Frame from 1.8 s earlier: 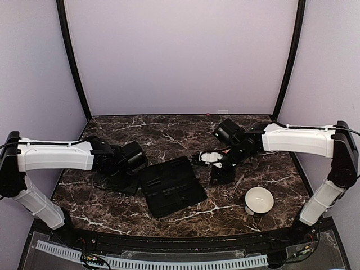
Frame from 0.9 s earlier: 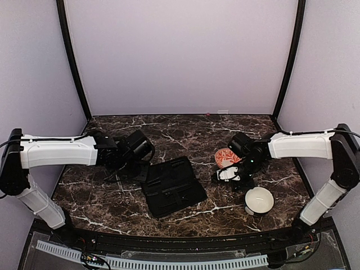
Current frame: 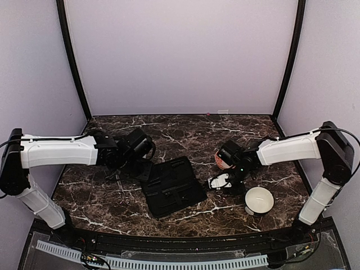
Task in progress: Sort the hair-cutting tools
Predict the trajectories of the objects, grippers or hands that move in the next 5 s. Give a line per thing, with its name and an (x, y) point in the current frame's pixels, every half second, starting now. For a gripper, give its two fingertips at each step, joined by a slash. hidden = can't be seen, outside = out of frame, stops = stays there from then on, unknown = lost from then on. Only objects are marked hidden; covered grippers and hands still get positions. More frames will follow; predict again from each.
silver cutting scissors: (231, 190) (225, 195) (208, 195) (191, 195) (188, 196) (188, 197) (188, 197) (188, 197) (188, 197) (187, 197) (183, 196)
robot's left gripper: (143, 174)/(153, 176) (166, 180)/(174, 182) (171, 182)/(179, 183) (139, 160)/(148, 161) (143, 168)/(150, 172) (179, 179)/(182, 182) (185, 195)/(187, 200) (186, 196)/(188, 200) (185, 199)/(187, 203) (183, 199)/(185, 203) (182, 200)/(182, 201)
robot's right gripper: (225, 194)/(225, 193) (221, 199)/(221, 199) (210, 195)/(210, 195) (186, 197)/(185, 197) (190, 186)/(190, 180) (218, 178)/(219, 173) (221, 172)/(223, 167) stops

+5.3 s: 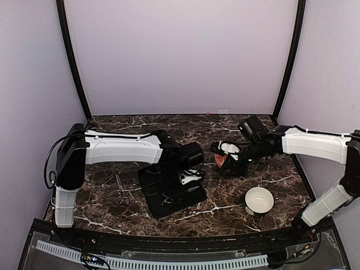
black zip tool case: (172, 187) (172, 187) (172, 187) (179, 190) (186, 195) stops
silver cutting scissors: (179, 194) hidden hidden hidden (150, 182) (150, 180) (151, 181) (152, 184) (153, 186) (157, 186) (162, 185)
robot's left gripper: (176, 198)/(176, 198) (152, 180)/(152, 180) (137, 175)/(137, 175) (138, 178)/(138, 178) (143, 187)/(143, 187) (144, 183)/(144, 183) (145, 183)/(145, 183) (145, 188)/(145, 188) (149, 189)/(149, 189) (151, 189)/(151, 189) (158, 187)/(158, 187)
robot's right gripper: (221, 174)/(222, 169) (208, 196)/(207, 190) (198, 201)/(197, 197) (204, 207)/(204, 206) (216, 213)/(214, 208) (210, 172)/(211, 167) (206, 172)/(208, 168) (206, 175)/(208, 172) (207, 177)/(208, 174) stops

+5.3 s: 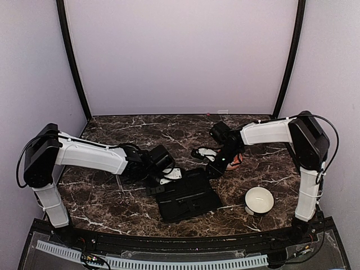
silver cutting scissors: (165, 185) (170, 184) (174, 182) (176, 180) stops
robot's left gripper: (162, 185)/(162, 186) (168, 185)/(168, 185) (174, 183)/(174, 184) (168, 174)/(169, 179) (158, 179)/(160, 182) (161, 184)/(162, 185) (166, 186)/(166, 186) (167, 186)/(167, 186) (171, 183)/(172, 184) (147, 136)/(158, 145) (103, 128)/(127, 134)
robot's right gripper: (206, 179)/(207, 176) (205, 179)/(207, 176) (205, 179)/(206, 177) (204, 180)/(206, 177) (204, 180)/(205, 177) (203, 181)/(204, 179) (202, 182)/(203, 179) (202, 182)/(203, 179) (203, 181)/(204, 178) (213, 148)/(215, 142) (221, 141)/(233, 122)

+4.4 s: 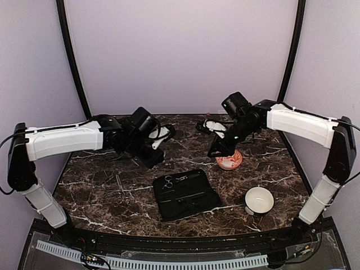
silver thinning shears: (121, 190) (121, 190) (121, 190) (121, 190) (121, 190) (125, 189) (136, 187) stops
robot's left gripper: (160, 156)/(162, 159) (104, 116)/(129, 122) (95, 158)/(117, 160) (101, 197)/(103, 197) (114, 199)/(114, 199) (131, 190)/(131, 190) (125, 152)/(137, 156) (105, 132)/(122, 134) (94, 130)/(113, 131) stops
robot's right gripper: (209, 156)/(210, 152) (221, 137)/(232, 117) (220, 152)/(231, 132) (215, 156)/(226, 134) (210, 161)/(216, 143) (208, 171)/(212, 156) (196, 172)/(199, 160) (160, 187)/(161, 176) (146, 196)/(149, 183) (138, 197)/(142, 186) (139, 201)/(142, 191)

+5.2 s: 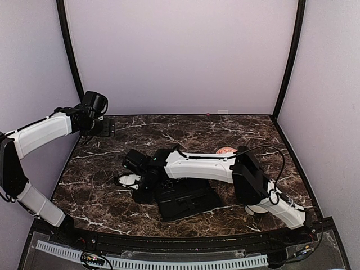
black zip tool case: (186, 195) (186, 195) (186, 195) (194, 193) (197, 193) stops
silver thinning shears: (134, 191) (133, 191) (133, 192) hidden hidden (149, 208) (146, 209) (144, 208) (145, 211) stops
robot's right gripper: (137, 203)/(141, 192) (131, 200)/(135, 188) (132, 202)/(135, 193) (144, 205)/(145, 198) (164, 218)/(160, 209) (165, 216)/(163, 207) (165, 219)/(164, 212) (161, 218)/(162, 212) (157, 219)/(157, 213) (153, 221)/(153, 214) (156, 222)/(156, 216)

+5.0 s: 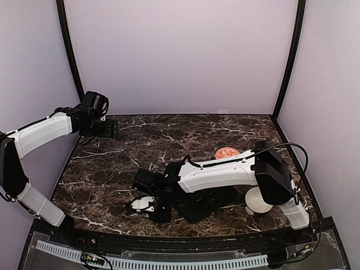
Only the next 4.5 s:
silver thinning shears: (144, 212) (142, 212) (143, 191) (175, 165) (222, 148) (241, 176) (245, 183) stops
robot's left gripper: (99, 131)/(117, 131) (99, 131)/(117, 131) (98, 130)/(117, 131) (134, 140)/(141, 142) (179, 191)/(179, 191) (185, 209)/(185, 209) (170, 215)/(170, 215) (162, 196)/(174, 206) (158, 191)/(173, 200) (157, 189)/(171, 198)
robot's right gripper: (156, 222)/(156, 216) (155, 215)/(155, 214) (156, 196)/(156, 195) (204, 165)/(204, 165) (239, 156)/(239, 156) (239, 156)/(239, 155) (237, 159)/(238, 157) (244, 179)/(247, 171) (243, 187)/(246, 180) (243, 186)/(243, 184)

